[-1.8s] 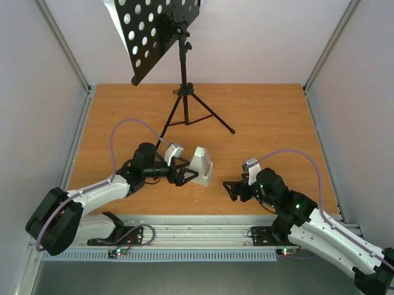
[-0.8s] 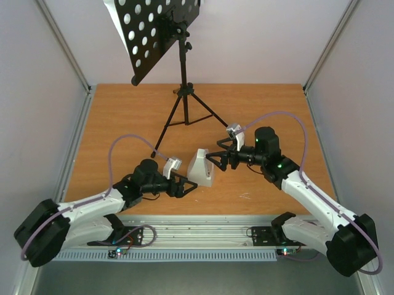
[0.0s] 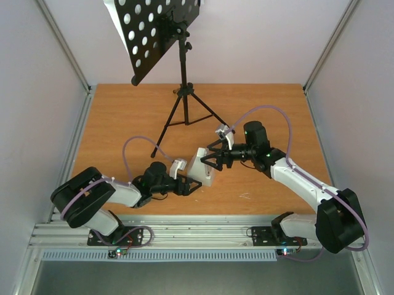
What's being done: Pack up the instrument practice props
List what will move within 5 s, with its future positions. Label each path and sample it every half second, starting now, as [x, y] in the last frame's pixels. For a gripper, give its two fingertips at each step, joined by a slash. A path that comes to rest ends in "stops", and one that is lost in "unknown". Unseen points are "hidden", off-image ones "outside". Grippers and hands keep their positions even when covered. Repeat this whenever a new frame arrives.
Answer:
white metronome: [201, 168] [202, 169] [201, 171] [201, 171] [201, 171] [202, 172] [203, 172] [204, 173] stops
clear plastic metronome cover: [209, 163] [208, 166] [208, 168] [207, 168] [207, 168] [209, 167] [211, 167] [212, 167] [213, 168] stops
robot's left gripper: [193, 180]/[201, 184] [187, 172]/[196, 174] [184, 167]/[194, 171] [177, 165]/[188, 170] [183, 149]/[194, 155] [190, 150]/[199, 154] [196, 151]/[205, 156] [199, 150]/[207, 156] stops
robot's right gripper: [203, 162]/[206, 145] [203, 167]/[208, 151] [202, 175]/[210, 157] [199, 173]/[211, 155] [202, 167]/[210, 156] [205, 168]/[213, 158] [205, 169]/[212, 158] [206, 168]/[214, 158] [207, 169]/[215, 159] [209, 171]/[217, 161] [210, 174]/[218, 163]

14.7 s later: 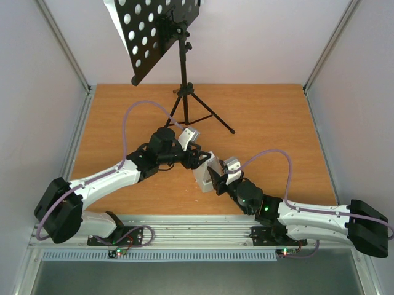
robot's left gripper: [201, 148]/[210, 156] [201, 148]/[211, 156] [201, 148]/[211, 156] [201, 148]/[211, 155] [201, 148]/[211, 156] [198, 147]/[210, 157] [189, 143]/[205, 152] [186, 144]/[204, 153] stops

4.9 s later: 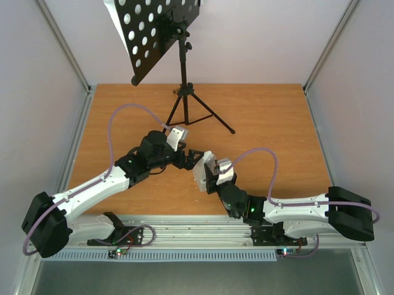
robot's left gripper: [186, 145]/[203, 154] [186, 153]/[202, 162] [190, 155]/[204, 165] [186, 152]/[200, 163] [175, 145]/[191, 154] [174, 148]/[190, 156] [174, 149]/[189, 157] [174, 149]/[189, 157] [174, 149]/[189, 157] [175, 149]/[190, 157] [179, 153]/[193, 161]
robot's right gripper: [205, 165]/[214, 160] [206, 166]/[214, 162] [206, 167]/[216, 162] [207, 173]/[225, 160] [219, 165]/[240, 146] [204, 166]/[220, 149] [203, 163]/[214, 150] [203, 163]/[213, 152] [204, 165]/[213, 154] [205, 165]/[214, 155] [206, 168]/[214, 158]

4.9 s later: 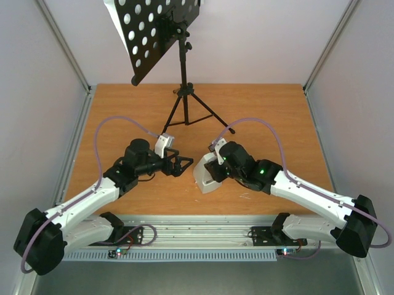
robot's right gripper: [206, 167]/[214, 158] [206, 170]/[214, 160] [205, 171]/[212, 161] [204, 172]/[211, 161] [204, 176]/[212, 164] [206, 177]/[214, 165] [209, 182]/[217, 170] [208, 179]/[216, 167] [206, 178]/[213, 166] stops

